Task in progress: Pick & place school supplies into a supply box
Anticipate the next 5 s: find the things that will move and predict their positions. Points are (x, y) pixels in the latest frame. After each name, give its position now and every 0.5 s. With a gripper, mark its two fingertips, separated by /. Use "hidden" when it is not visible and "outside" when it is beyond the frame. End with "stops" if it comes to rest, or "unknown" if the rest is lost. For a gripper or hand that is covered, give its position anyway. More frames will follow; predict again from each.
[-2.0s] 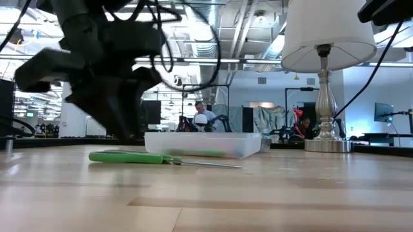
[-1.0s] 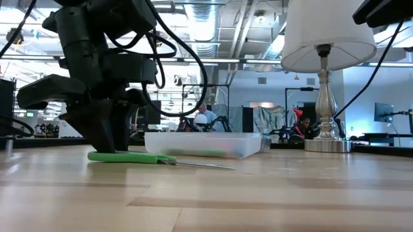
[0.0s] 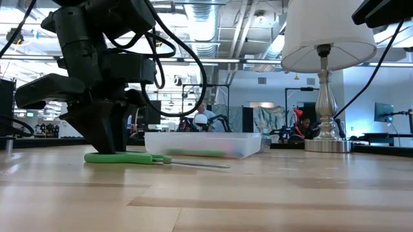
green-handled scissors: (147, 159) (147, 159) (153, 153) (173, 135) (198, 112) (206, 110) (205, 114) (205, 130) (205, 149) stops
robot's left gripper: (118, 161)/(111, 163) (120, 160)/(113, 163) (123, 157)/(116, 160) (150, 130)/(145, 134) (172, 102)/(170, 107) (180, 104)/(179, 109) (179, 110)/(179, 115) (179, 111)/(179, 115) (180, 110)/(179, 117) (188, 117)/(186, 123) (191, 115)/(191, 120)
robot's right gripper: (368, 24)/(357, 22) (368, 24)/(357, 22) (366, 25)/(355, 22) (366, 25)/(355, 23) (366, 25)/(355, 23) (366, 25)/(355, 23) (366, 25)/(355, 23) (366, 25)/(355, 23) (366, 25)/(355, 23) (360, 29)/(350, 26) (357, 33)/(347, 30)

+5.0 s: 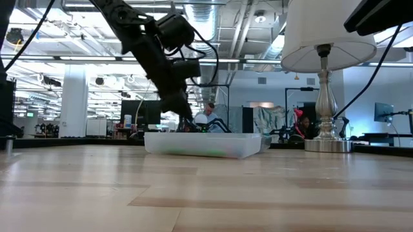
green-handled scissors: (205, 149) (206, 143) (206, 143) (206, 145) (206, 148) (205, 149) (203, 149) (205, 151) (209, 152) (224, 154) (243, 154)
translucent supply box with gray hinged lid: (206, 144) (208, 138) (209, 138) (209, 140) (209, 143) (207, 144) (203, 144) (205, 145) (200, 146) (195, 149) (200, 149)
robot's left gripper: (191, 115)/(191, 120) (198, 134)/(197, 140) (200, 130)/(200, 136) (198, 128)/(197, 133) (199, 125)/(198, 129) (196, 135)/(195, 139) (183, 140)/(181, 143) (171, 145)/(167, 147) (144, 148)/(136, 149) (154, 149)/(142, 150) (170, 146)/(159, 145)
robot's right gripper: (357, 33)/(347, 30) (358, 36)/(348, 33) (359, 36)/(349, 34) (359, 36)/(348, 34) (359, 37)/(348, 34) (361, 39)/(350, 36) (361, 39)/(350, 36) (361, 38)/(350, 35) (361, 37)/(350, 34) (343, 45)/(334, 43) (373, 75)/(362, 74)

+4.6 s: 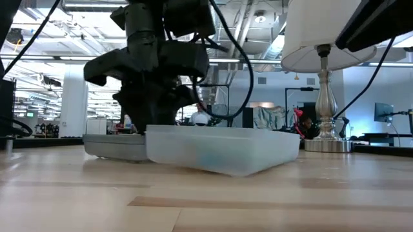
green-handled scissors: (232, 155) (246, 154) (259, 153) (259, 153) (259, 153) (259, 153) (265, 154) (275, 154) (281, 152) (285, 149) (290, 148)
translucent supply box with gray hinged lid: (196, 149) (201, 150) (205, 150) (205, 150) (205, 150) (205, 150) (209, 150) (217, 150) (223, 144) (229, 133) (232, 132)
robot's left gripper: (163, 148)/(152, 148) (181, 142)/(171, 141) (180, 135)/(170, 136) (159, 109)/(152, 110) (129, 126)/(123, 128) (126, 149)/(119, 150) (141, 148)/(134, 150) (145, 146)/(137, 147) (151, 133)/(143, 133) (156, 116)/(148, 115) (157, 114)/(150, 113)
robot's right gripper: (348, 48)/(339, 46) (384, 105)/(372, 101) (341, 153)/(334, 148) (330, 165)/(325, 160) (330, 166)/(326, 161) (326, 165)/(322, 160) (322, 164)/(318, 160) stops

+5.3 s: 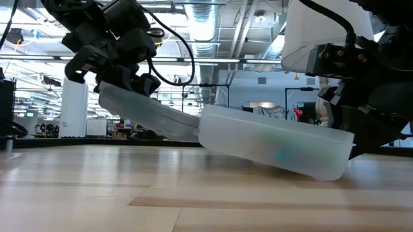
green-handled scissors: (292, 148) (293, 148) (293, 149) (293, 151) (293, 151) (292, 155) (284, 156) (278, 156) (273, 155) (270, 155) (269, 155)
translucent supply box with gray hinged lid: (232, 131) (232, 133) (231, 135) (230, 139) (231, 138) (231, 133) (230, 124) (226, 122) (222, 122) (223, 121) (231, 113)
robot's left gripper: (154, 115)/(146, 114) (153, 115)/(144, 113) (151, 128)/(142, 127) (152, 126)/(143, 125) (153, 126)/(144, 125) (160, 104)/(152, 102) (171, 89)/(163, 87) (168, 88)/(159, 86) (164, 101)/(155, 99) (177, 118)/(168, 117) (197, 87)/(188, 86)
robot's right gripper: (320, 164)/(316, 159) (318, 163)/(314, 159) (317, 163)/(313, 158) (316, 163)/(313, 158) (320, 165)/(316, 160) (325, 166)/(320, 161) (323, 166)/(319, 161) (313, 163)/(309, 158) (309, 162)/(306, 157) stops

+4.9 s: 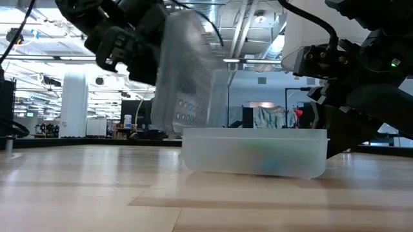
green-handled scissors: (270, 155) (266, 155) (261, 155) (252, 155) (252, 155) (253, 154) (251, 154) (248, 154) (245, 154) stops
translucent supply box with gray hinged lid: (231, 113) (233, 113) (235, 118) (237, 138) (236, 138) (236, 137) (235, 138) (233, 138) (229, 138) stops
robot's left gripper: (194, 93)/(185, 92) (202, 80)/(193, 78) (208, 67)/(200, 65) (208, 70)/(200, 69) (187, 115)/(180, 115) (185, 160)/(177, 161) (178, 134)/(171, 134) (199, 97)/(192, 97) (215, 103)/(209, 103) (211, 113)/(205, 113) (209, 117)/(203, 117)
robot's right gripper: (308, 161)/(305, 157) (308, 161)/(304, 156) (301, 157)/(297, 153) (302, 157)/(298, 153) (292, 152)/(290, 147) (269, 146)/(269, 142) (272, 158)/(272, 153) (266, 153)/(266, 149) stops

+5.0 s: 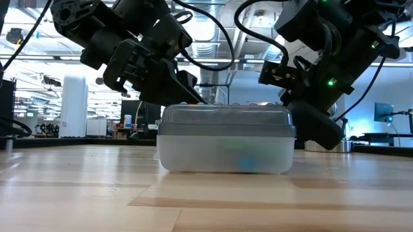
green-handled scissors: (243, 154) (252, 154) (260, 154) (260, 154) (261, 154) (261, 154) (245, 155) (241, 155) stops
translucent supply box with gray hinged lid: (226, 139) (236, 139) (243, 139) (243, 139) (244, 139) (245, 139) (228, 139) (224, 139) stops
robot's left gripper: (209, 117)/(203, 117) (214, 134)/(208, 135) (214, 134)/(209, 134) (215, 133)/(209, 134) (215, 133)/(209, 134) (216, 131)/(210, 132) (217, 92)/(210, 91) (211, 94)/(208, 94) (185, 108)/(179, 110) (170, 118)/(164, 119) (172, 117)/(167, 117)
robot's right gripper: (264, 152)/(264, 148) (273, 152)/(273, 147) (282, 105)/(283, 101) (260, 102)/(259, 100) (261, 116)/(260, 114) (263, 94)/(262, 91) (278, 68)/(275, 66) (284, 86)/(281, 84) (275, 128)/(273, 125) stops

